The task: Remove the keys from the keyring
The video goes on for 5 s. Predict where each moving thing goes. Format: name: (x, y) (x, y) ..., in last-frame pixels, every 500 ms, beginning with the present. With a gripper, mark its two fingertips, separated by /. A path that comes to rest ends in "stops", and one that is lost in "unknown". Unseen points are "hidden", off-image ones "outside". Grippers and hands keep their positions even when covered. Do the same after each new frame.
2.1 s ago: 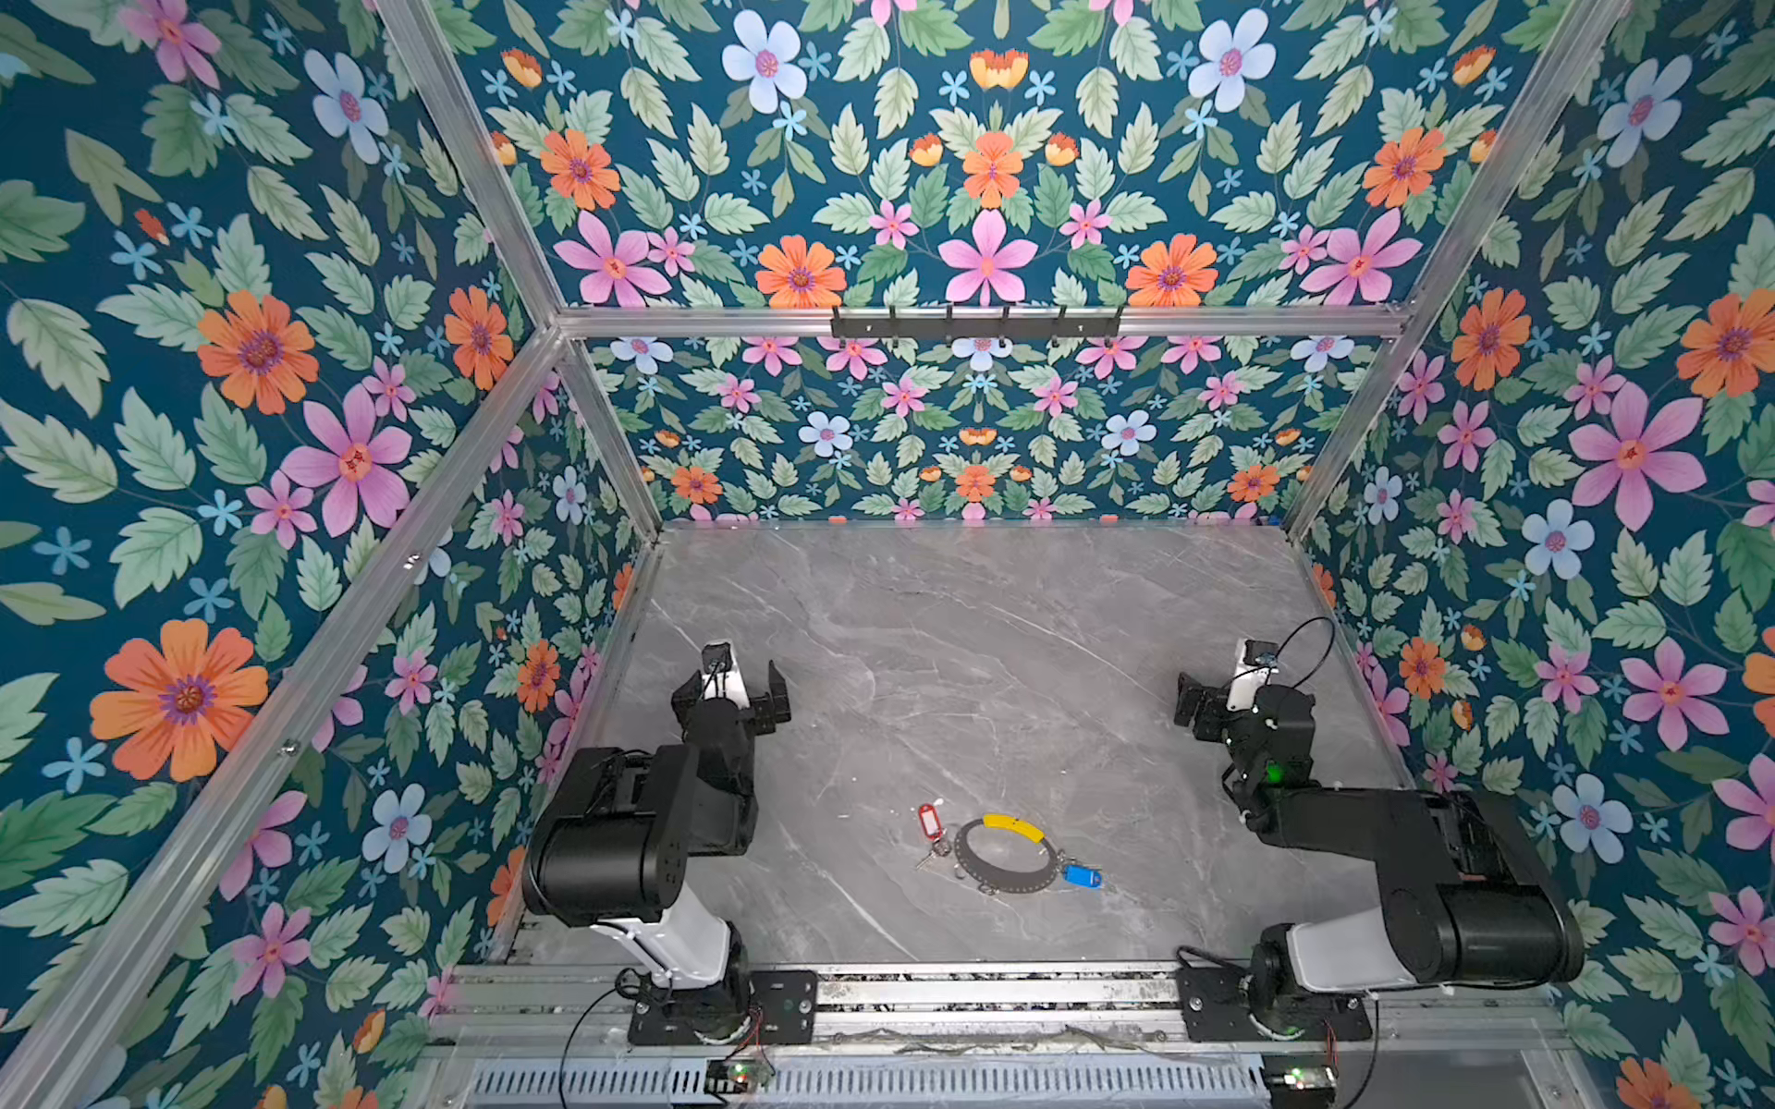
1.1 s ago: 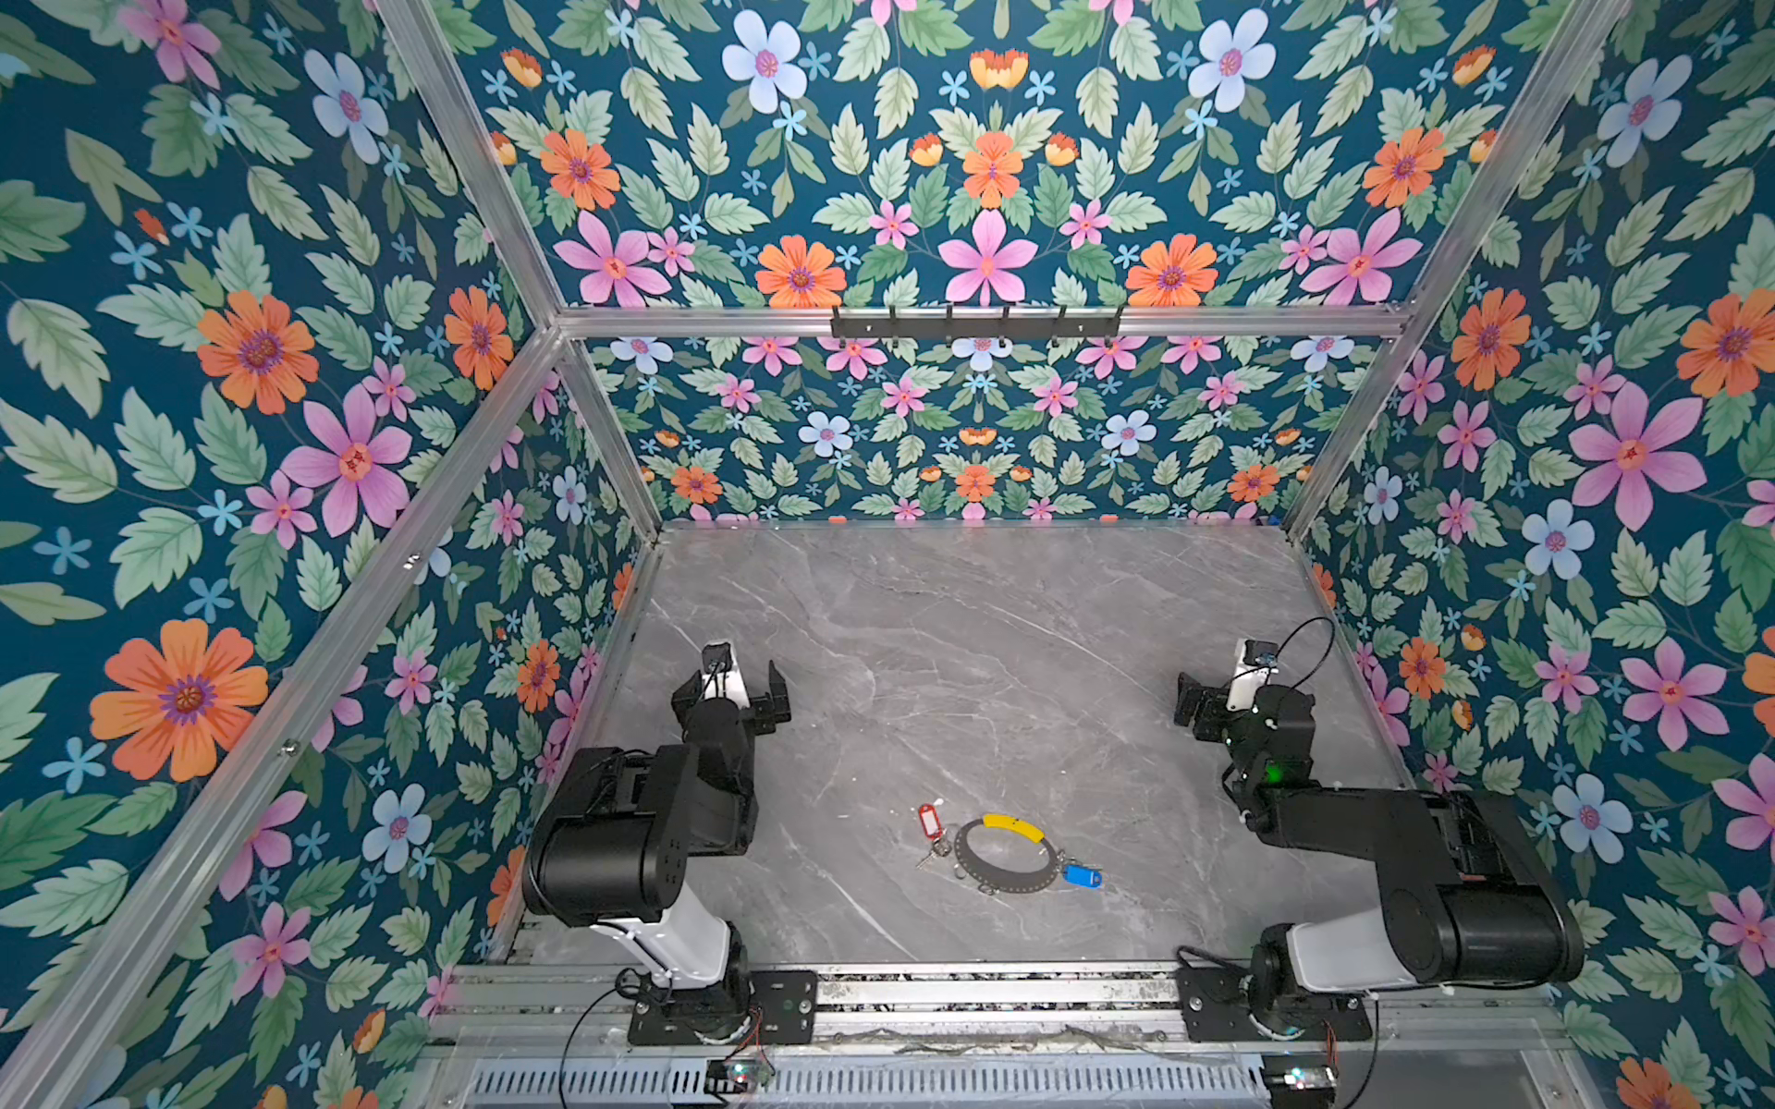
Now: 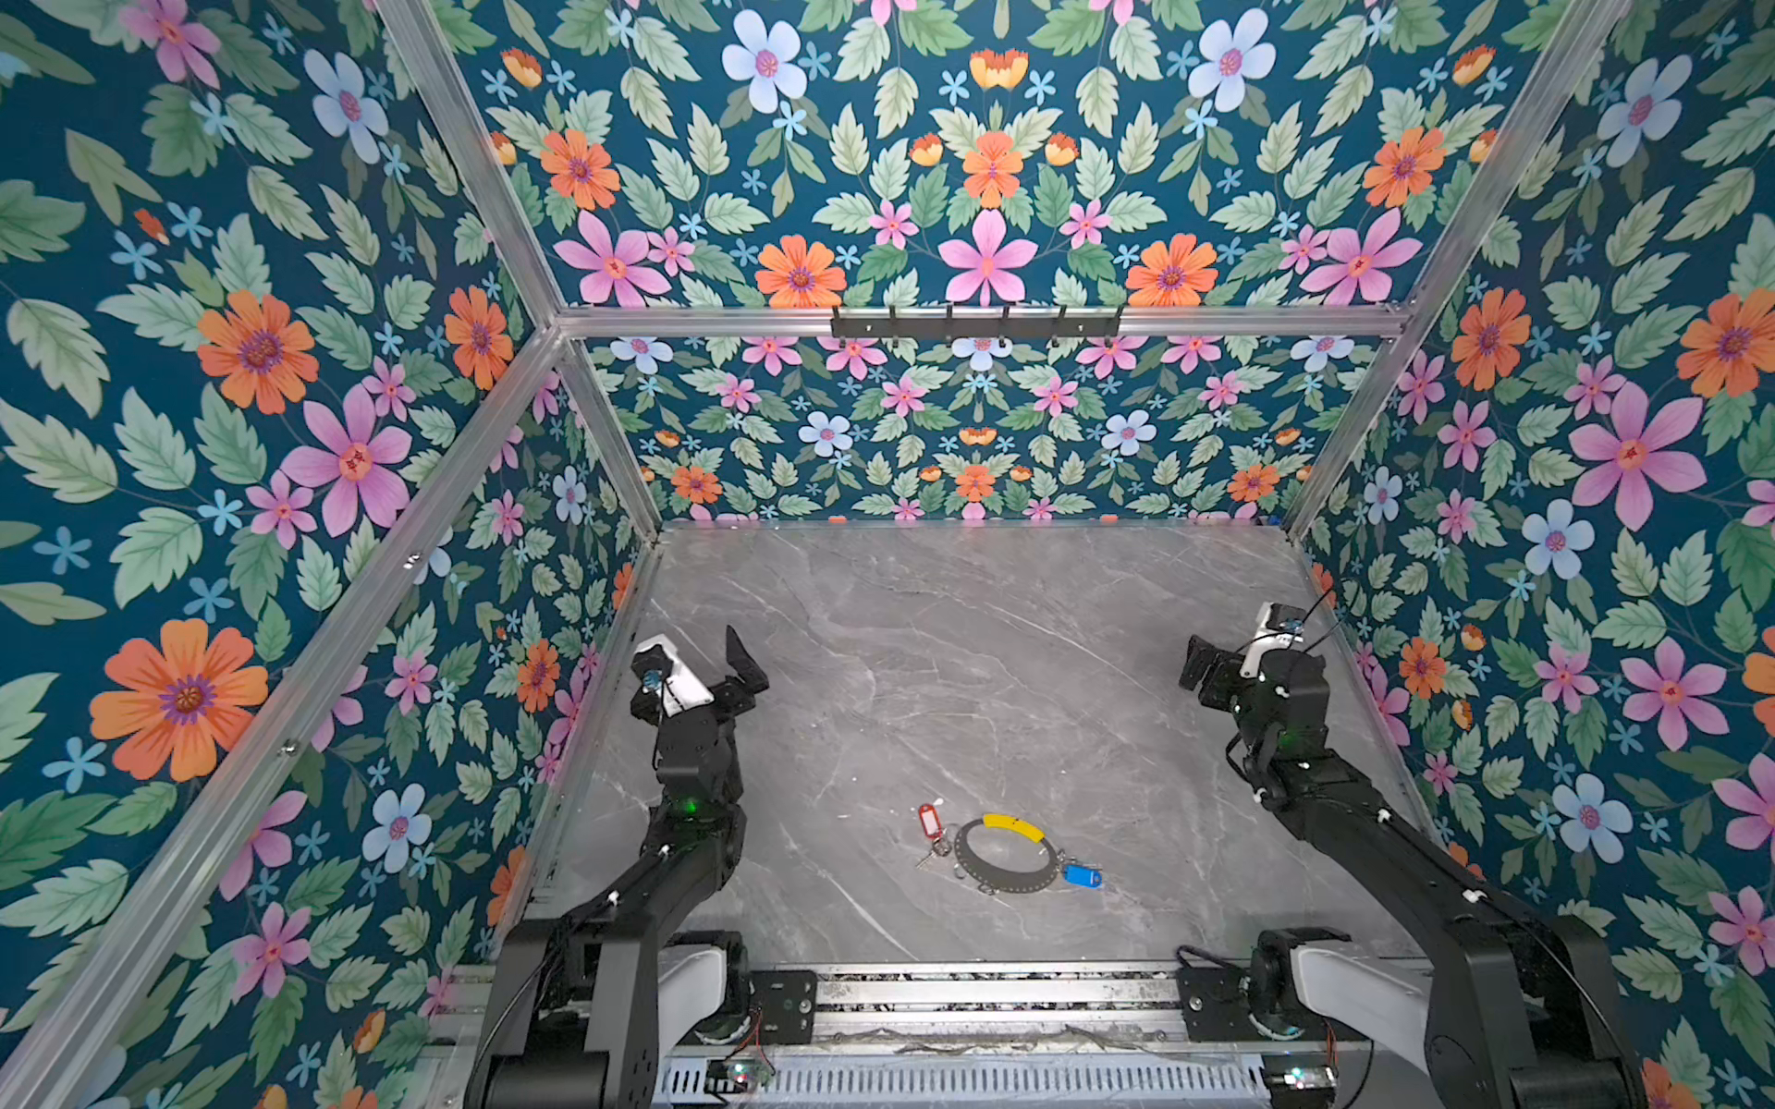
blue key tag: (1082, 876) (1082, 876) (1082, 876) (1082, 876) (1082, 876) (1078, 873) (1062, 862) hidden hidden (1038, 799) (1039, 800)
robot's left gripper: (660, 658)/(729, 631) (702, 656)/(738, 623) (841, 703)/(869, 687) (858, 723)/(884, 711) (864, 726)/(885, 716) (871, 726)/(891, 717) (882, 713)/(902, 706) (900, 693)/(922, 687) (917, 731)/(948, 728) (964, 819)/(997, 828) (1007, 809)/(1026, 818)
robot's right gripper: (1194, 643)/(1263, 658) (1143, 690)/(1185, 723) (1066, 822)/(1104, 832) (1056, 846)/(1080, 851) (1056, 855)/(1068, 856) (1060, 854)/(1061, 854) (1042, 817)/(1042, 816) (1020, 800)/(1021, 800) (1021, 802)/(1049, 795) (1063, 821)/(1093, 816) (1083, 827)/(1114, 823)

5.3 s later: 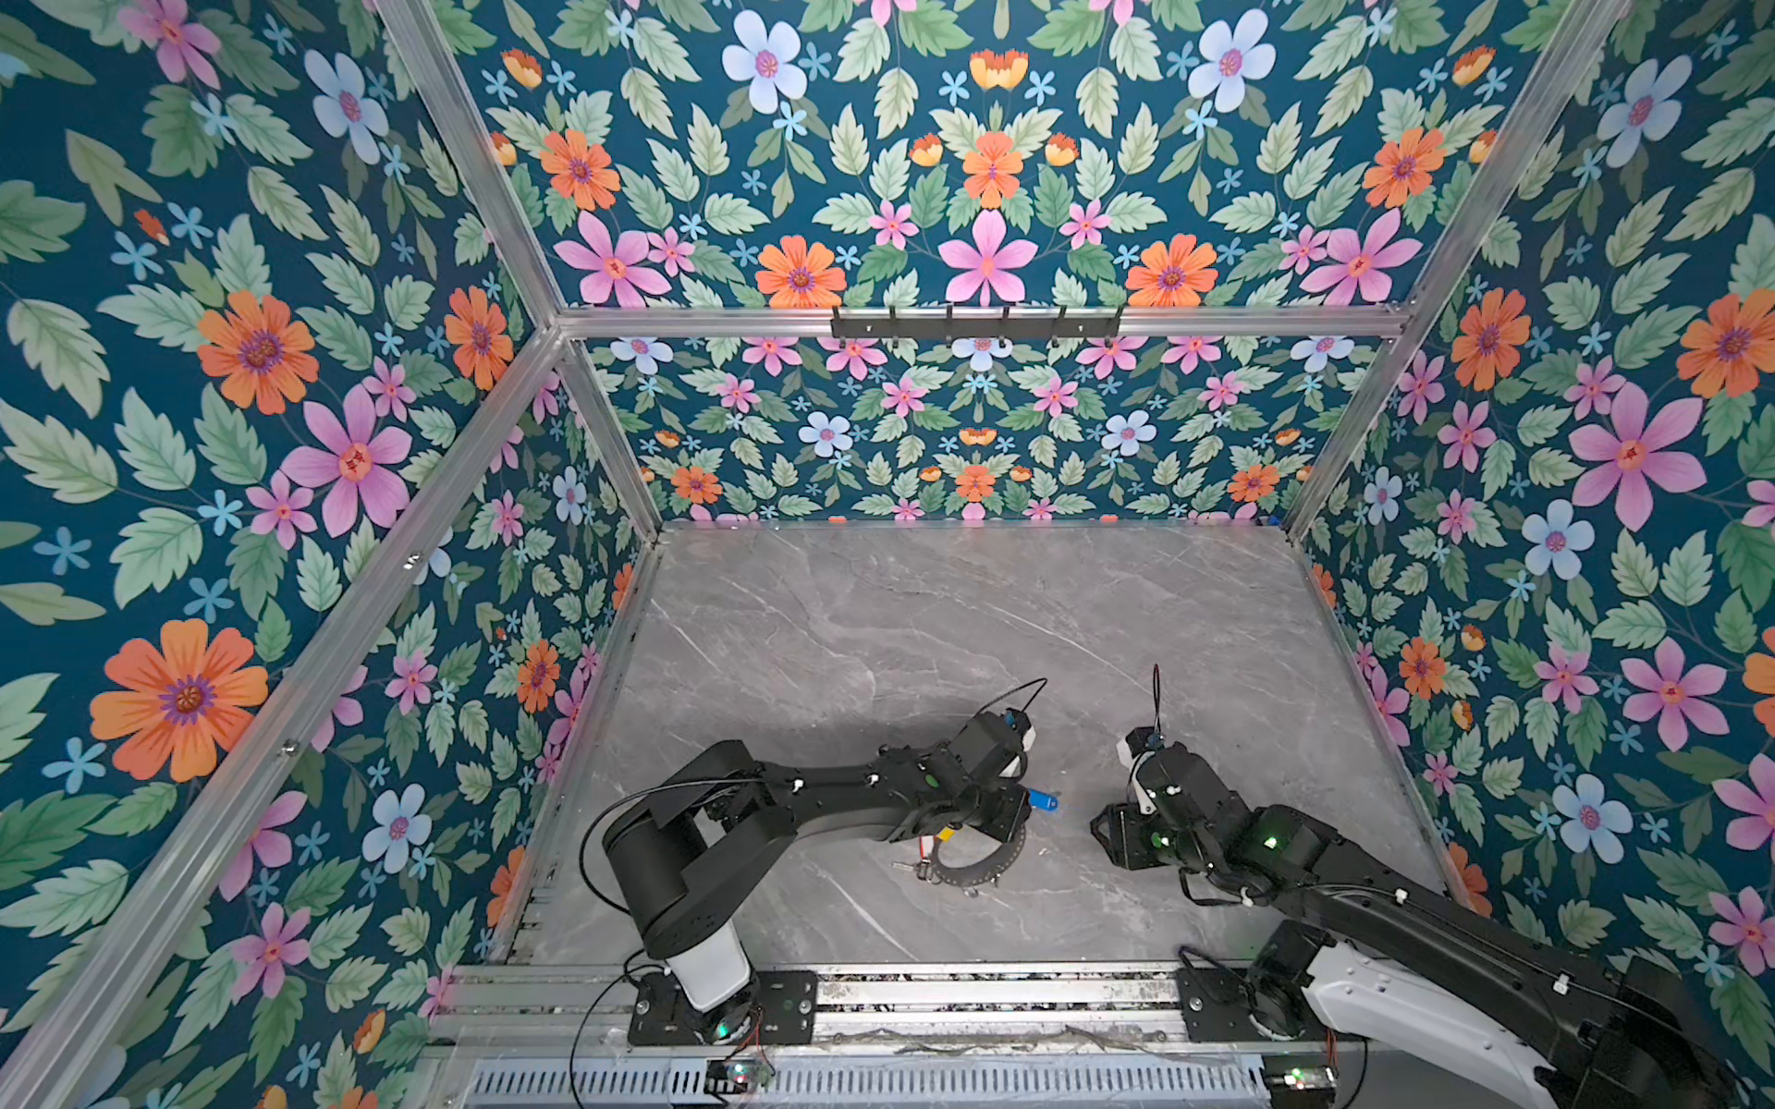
large metal keyring with yellow grip: (973, 843) (974, 842) (980, 822) (1004, 741) (1008, 725) (1020, 751) (1019, 760) (1020, 743) (1033, 765) stops
red key tag: (926, 843) (927, 843) (929, 846) hidden (1015, 721) (1021, 774) (999, 817) (1008, 773) (1030, 823) (1027, 833) (1024, 784)
blue key tag: (1040, 801) (1040, 801) hidden hidden hidden (1021, 743) (1019, 743) hidden (1032, 751) stops
robot's left gripper: (1014, 808)/(1030, 816) (1017, 814)/(1017, 814) (1022, 781)/(1022, 781) (1025, 716)/(1025, 716) (994, 686)/(994, 686) (1020, 716)/(1020, 716) (1024, 712)/(1024, 712) (1024, 712)/(1024, 712) (1011, 691)/(1013, 715) (1020, 691)/(1019, 713) (1032, 716)/(1030, 725)
robot's right gripper: (1093, 830)/(1125, 826) (1098, 831)/(1130, 827) (1077, 803)/(1108, 798) (1059, 731)/(1086, 719) (1066, 691)/(1083, 676) (1049, 702)/(1050, 688) (1039, 714)/(1036, 703) (1032, 710)/(1031, 708) (1044, 716)/(1044, 716) stops

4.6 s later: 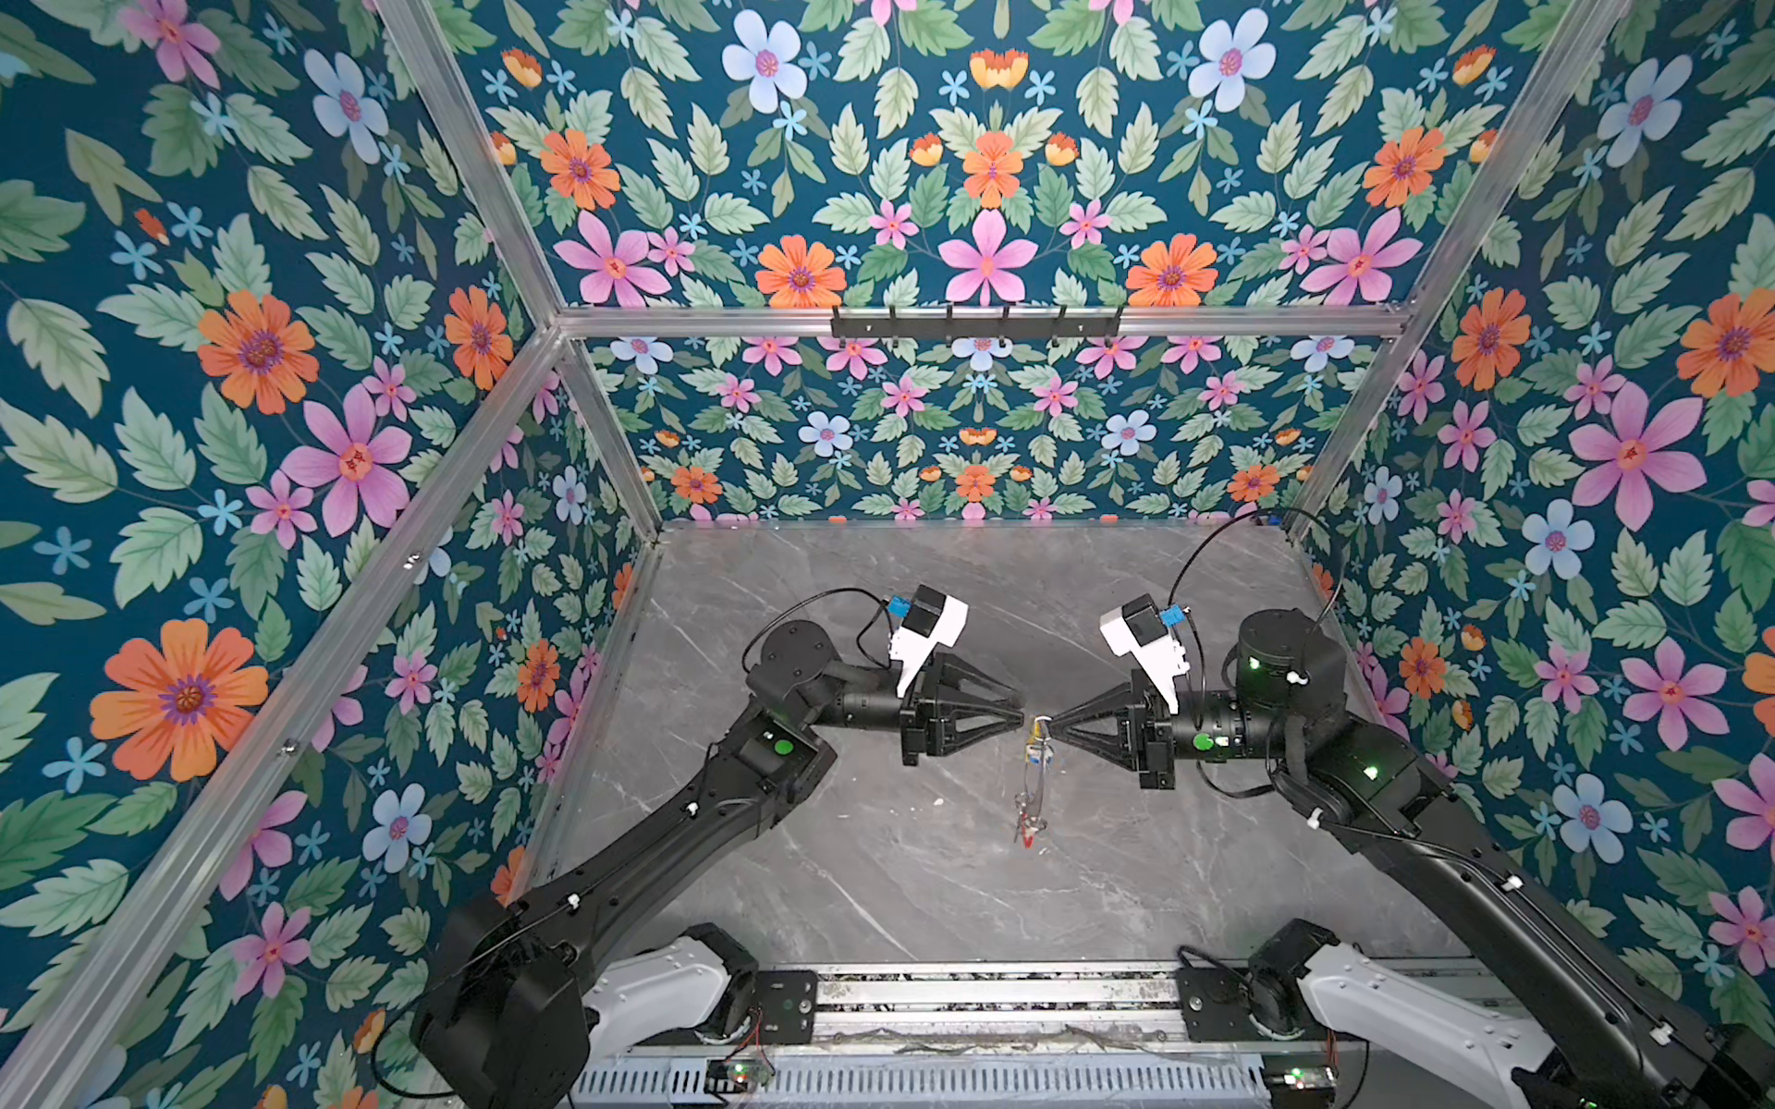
large metal keyring with yellow grip: (1034, 771) (1037, 762) (1032, 774) (1028, 761) (1024, 748) (1022, 738) (1028, 742) (1033, 745) (1033, 743) stops
red key tag: (1026, 835) (1023, 765) (1023, 815) (1018, 812) (1012, 809) (1008, 804) (1014, 790) (1019, 776) (1020, 765) (1019, 755) (1021, 737)
robot's left gripper: (1023, 700)/(1022, 717) (1034, 718)/(1032, 726) (1041, 721)/(1041, 721) (1029, 700)/(1029, 700) (1026, 670)/(1026, 670) (1026, 668)/(1026, 668) (991, 647)/(986, 676) (1021, 677)/(1015, 696) (1034, 698)/(1030, 707) stops
robot's right gripper: (1050, 728)/(1050, 727) (1049, 725)/(1049, 724) (1046, 722)/(1046, 722) (1060, 701)/(1066, 679) (1044, 680)/(1044, 662) (1034, 677)/(1034, 674) (1061, 699)/(1061, 698) (1053, 714)/(1053, 713) (1047, 712)/(1047, 712) (1042, 704)/(1043, 704) (1045, 705)/(1049, 692)

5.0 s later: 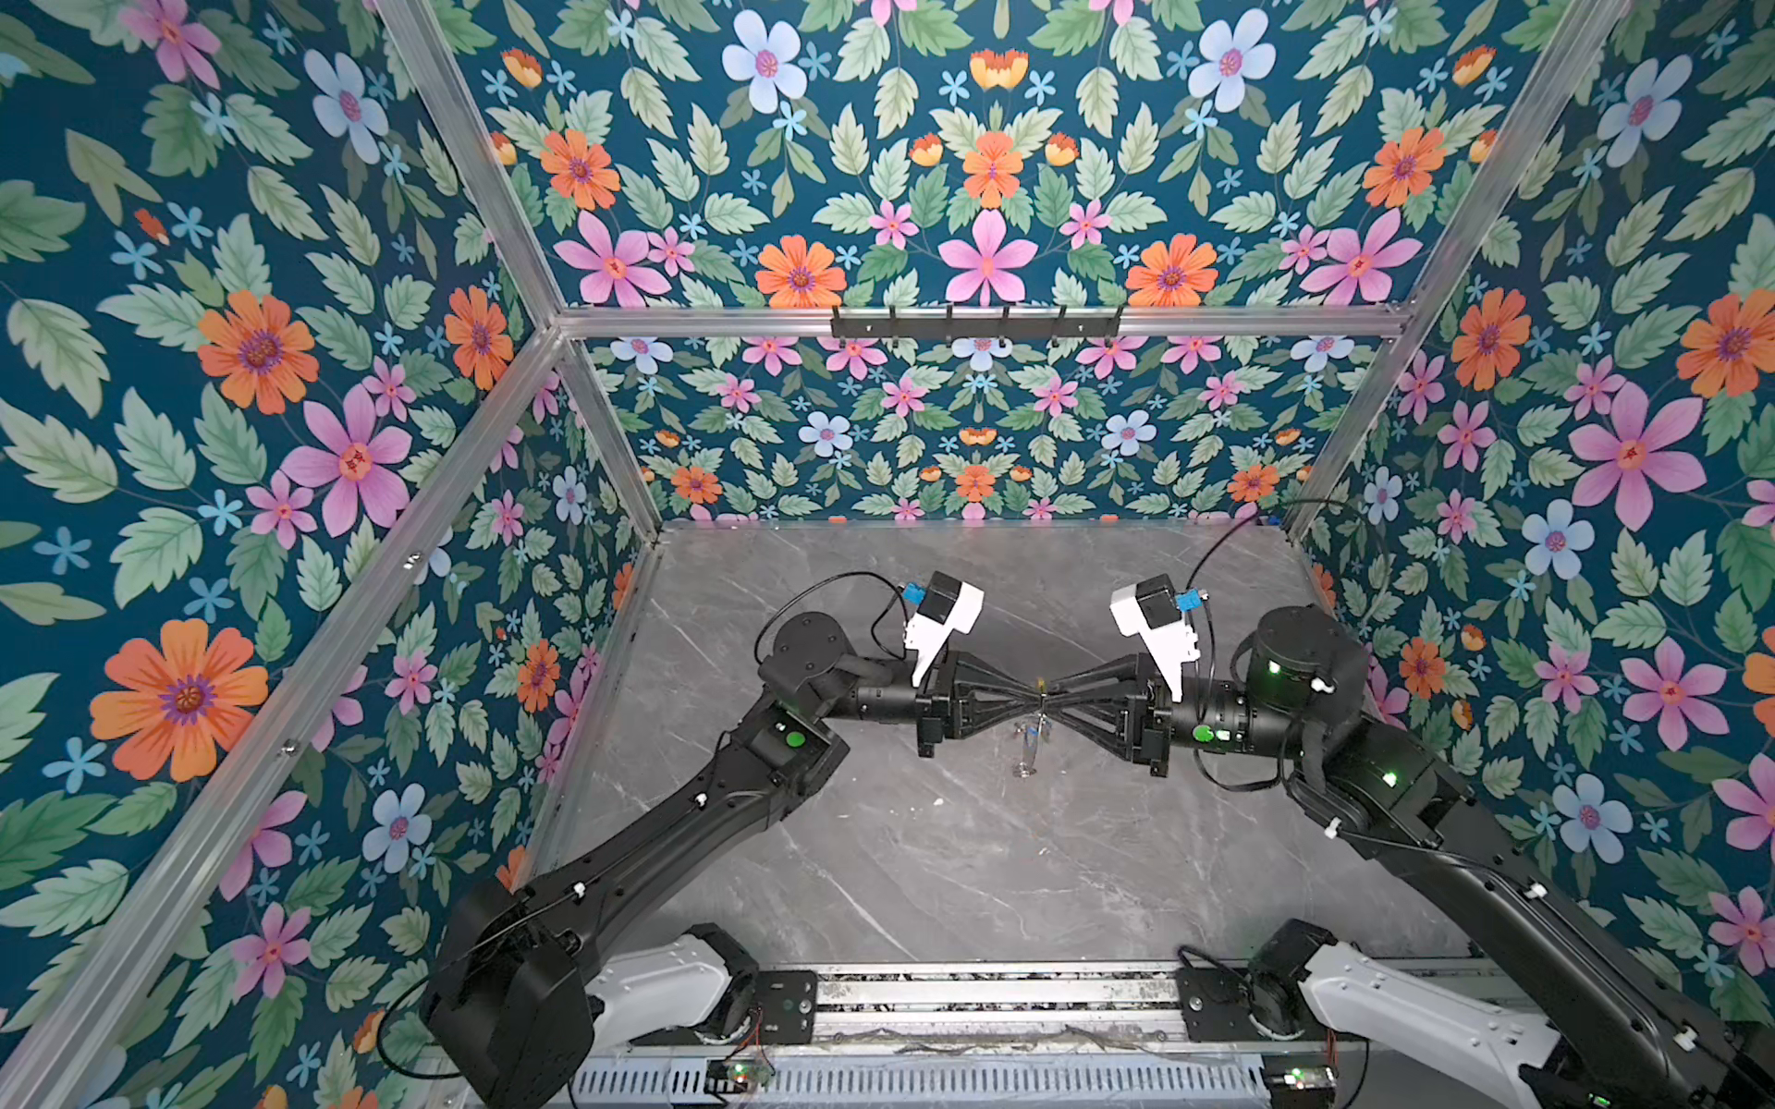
large metal keyring with yellow grip: (1034, 729) (1036, 745) (1018, 740) (1004, 710) (1021, 721) (1028, 735) (1040, 751) (1041, 762) (1032, 739) (1023, 724) (1025, 740)
red key tag: (1021, 737) (1024, 825) (1015, 832) (1026, 710) (996, 746) (1011, 756) (1015, 774) (1038, 825) (1034, 749) (1021, 759) (1003, 830)
blue key tag: (1040, 729) (1031, 715) (1012, 713) (1009, 710) (1012, 715) (1031, 734) (1040, 749) (1038, 744) (1042, 739) (1031, 724) (1020, 725)
robot's left gripper: (1041, 699)/(1041, 699) (1030, 680)/(1030, 680) (1016, 673)/(1016, 673) (1015, 674)/(1015, 674) (1015, 669)/(1015, 669) (1014, 655)/(1018, 689) (1039, 694)/(1040, 707) (1044, 710)/(1044, 712) (1040, 715)/(1040, 715) (1024, 680)/(1024, 680) (1016, 669)/(1016, 669)
robot's right gripper: (1045, 705)/(1049, 692) (1053, 662)/(1059, 638) (1047, 664)/(1049, 633) (1030, 677)/(1028, 659) (1026, 672)/(1026, 670) (1044, 694)/(1044, 692) (1053, 716)/(1053, 715) (1051, 712)/(1051, 711) (1052, 713)/(1056, 687) (1051, 656)/(1055, 634) (1037, 670)/(1036, 654)

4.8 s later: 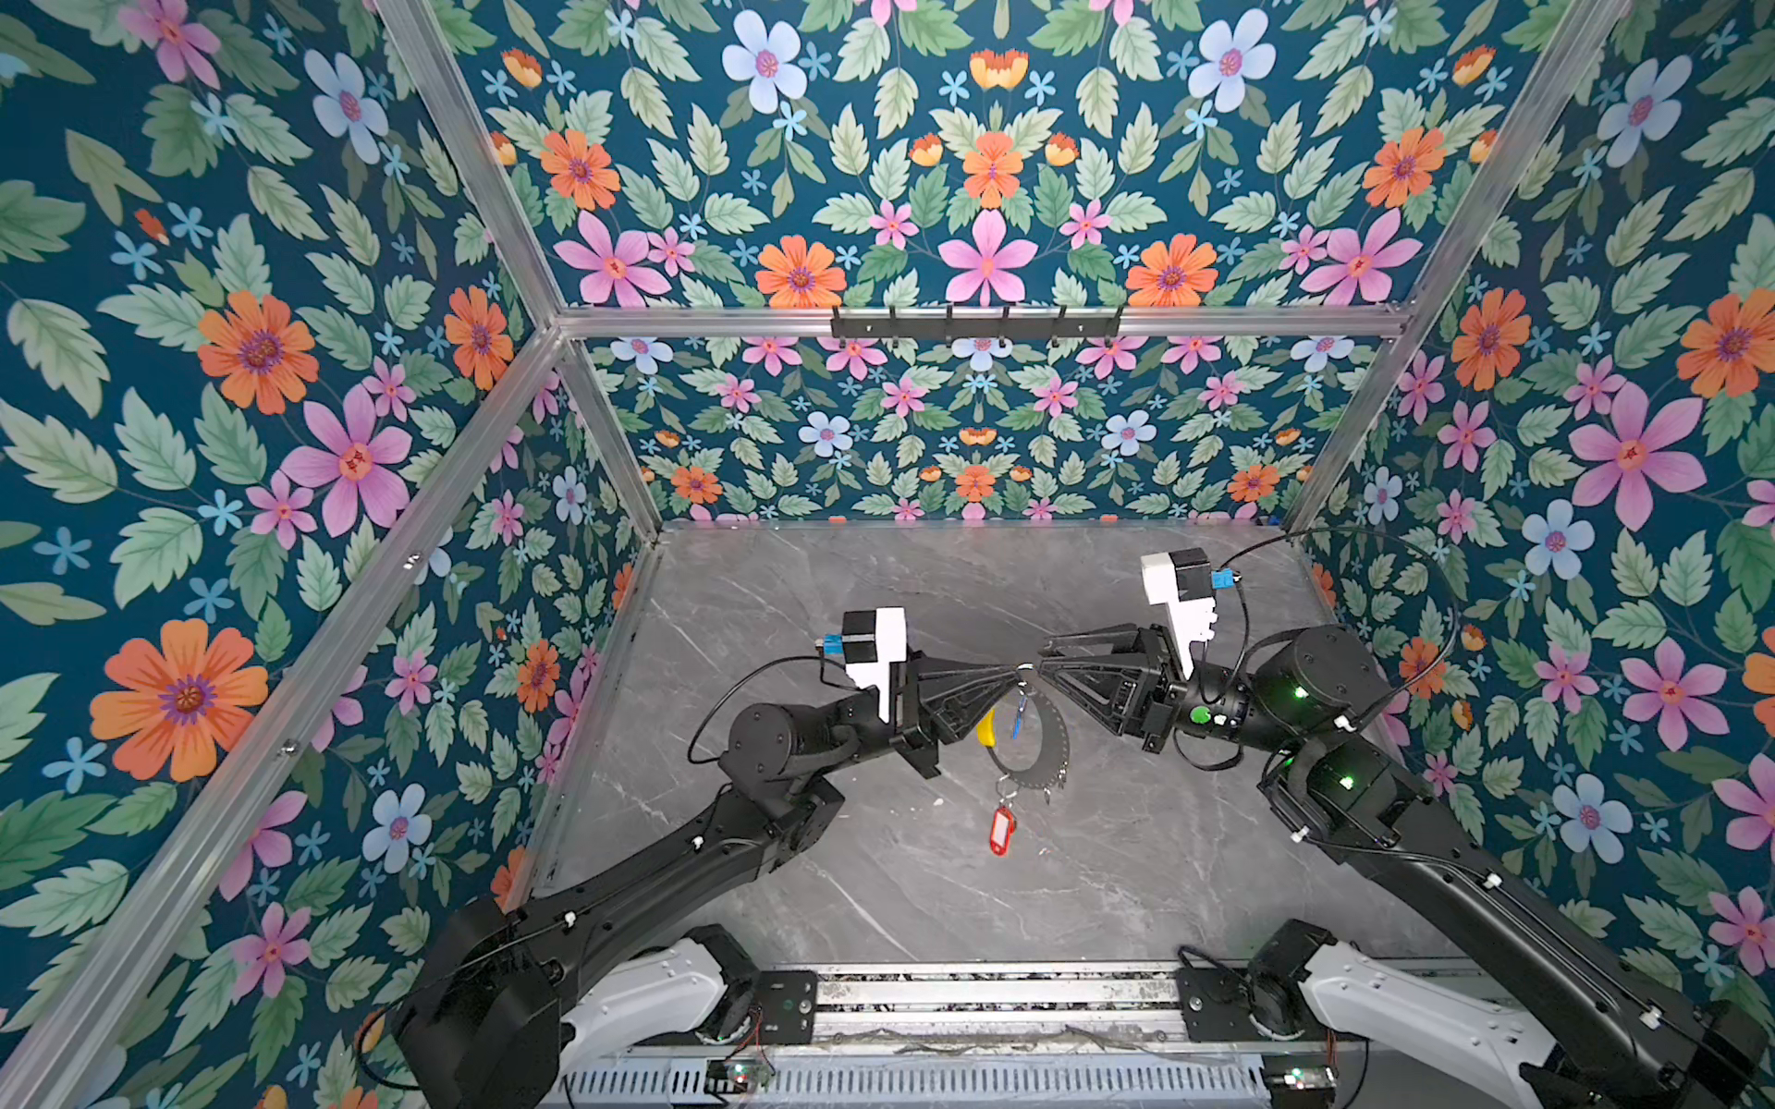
red key tag: (1001, 829) (1007, 831) (1012, 833) (1018, 835) (1018, 805) (1014, 789) (996, 826) (1003, 792) (994, 746) (980, 790) (1021, 787)
robot's left gripper: (1017, 672)/(1017, 672) (1015, 667)/(1015, 667) (1010, 659)/(1013, 681) (1023, 674)/(1026, 694) (1036, 704)/(1037, 717) (1040, 715)/(1040, 715) (1029, 705)/(1029, 706) (1010, 682)/(1010, 683) stops
robot's right gripper: (1043, 664)/(1043, 645) (1032, 672)/(1031, 663) (1032, 676)/(1032, 675) (1042, 709)/(1042, 708) (1044, 720)/(1044, 719) (1043, 716)/(1044, 715) (1051, 709)/(1057, 680) (1047, 688)/(1055, 662) (1039, 712)/(1042, 681) (1024, 684)/(1024, 654) (1011, 684)/(1011, 670)

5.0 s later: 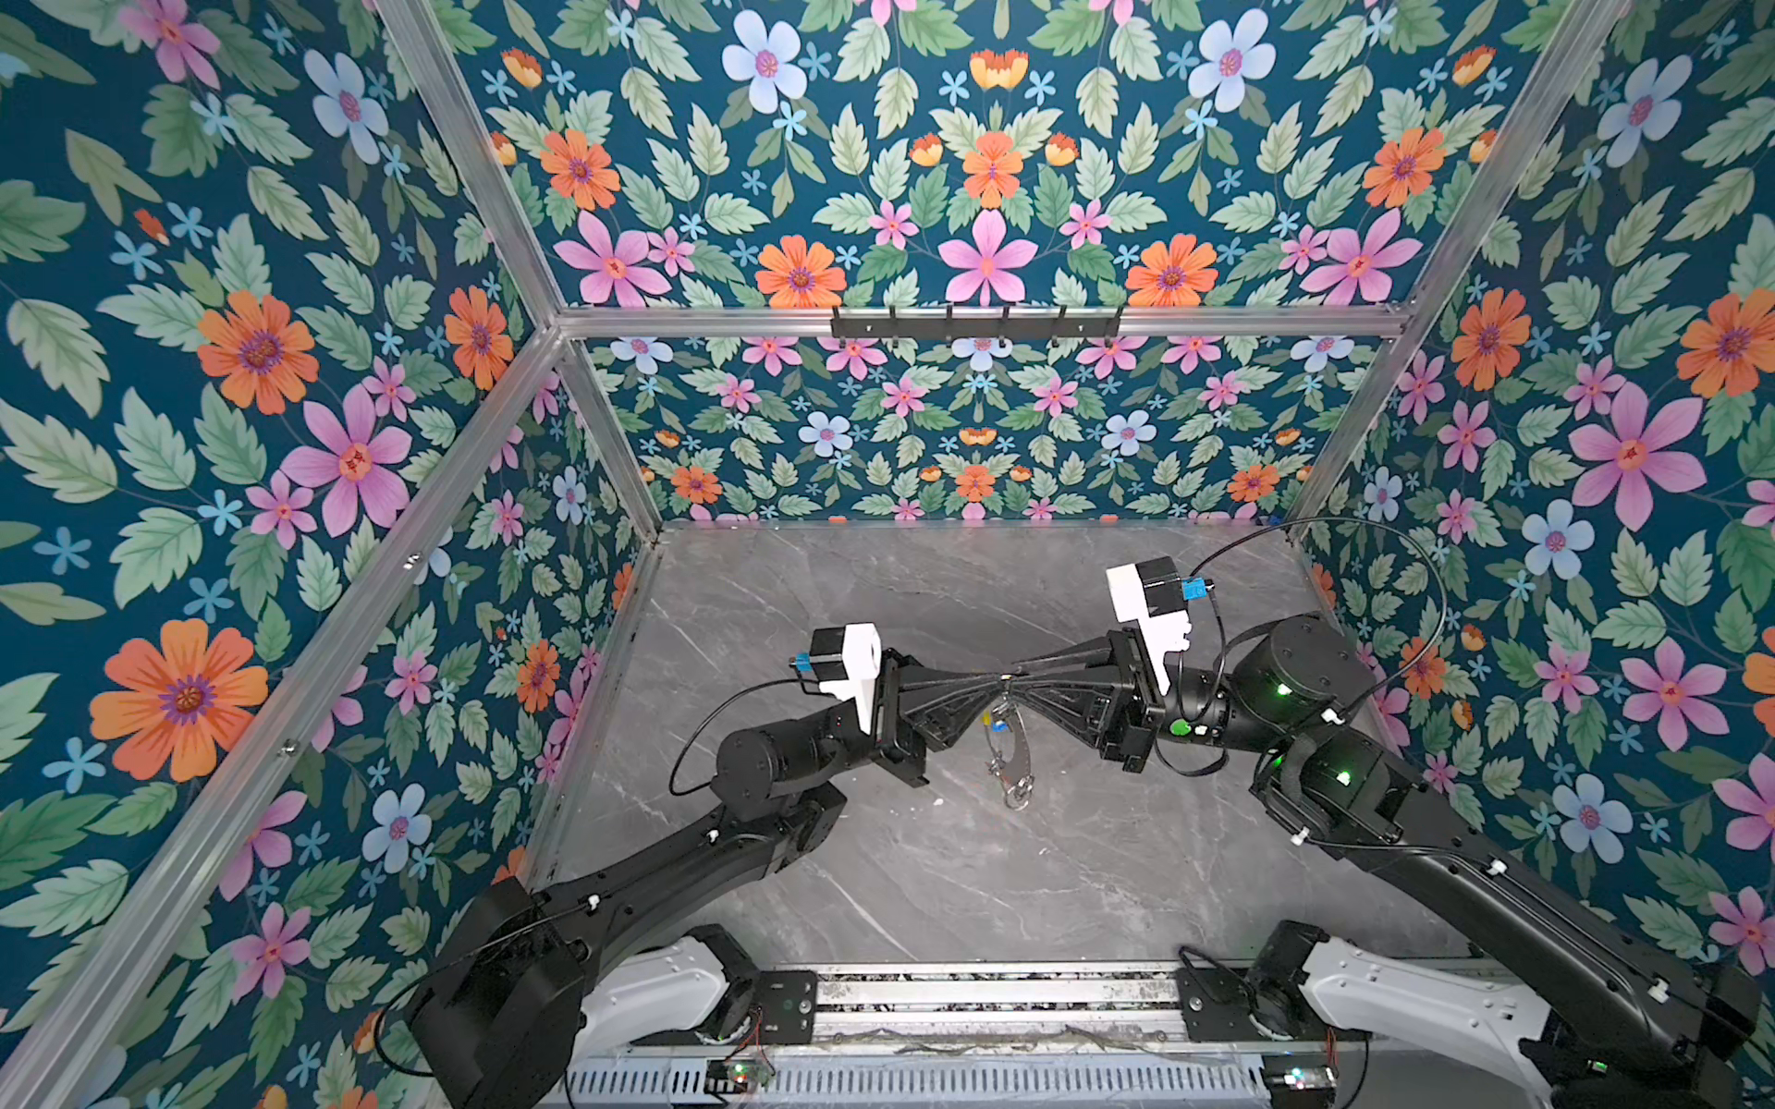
large metal keyring with yellow grip: (1007, 740) (1001, 718) (1028, 731) (1043, 754) (1039, 754) (1039, 747) (1035, 750) (1018, 734) stops
red key tag: (1021, 787) (987, 749) (1023, 758) (1032, 787) (1022, 781) (1023, 767) (1031, 795) (1005, 781) (986, 754) (1004, 768) (1010, 774)
blue key tag: (998, 729) (1001, 721) (1028, 736) (1048, 746) (1038, 746) (1036, 742) (1032, 744) (1016, 731) (1007, 728) (1012, 739) (1028, 732)
robot's left gripper: (999, 680)/(999, 681) (999, 677)/(999, 678) (996, 651)/(997, 684) (1031, 673)/(1034, 696) (1041, 701)/(1041, 714) (1044, 706)/(1044, 713) (1044, 709)/(1044, 709) (1017, 689)/(1017, 689) stops
robot's right gripper: (1011, 684)/(1011, 670) (1011, 682)/(1011, 680) (1040, 696)/(1040, 695) (1057, 713)/(1057, 712) (1054, 713)/(1055, 711) (1051, 706)/(1052, 704) (1047, 706)/(1052, 695) (1051, 706)/(1067, 671) (1026, 726)/(1033, 694) (1011, 732)/(1014, 714) (1036, 709)/(1037, 707)

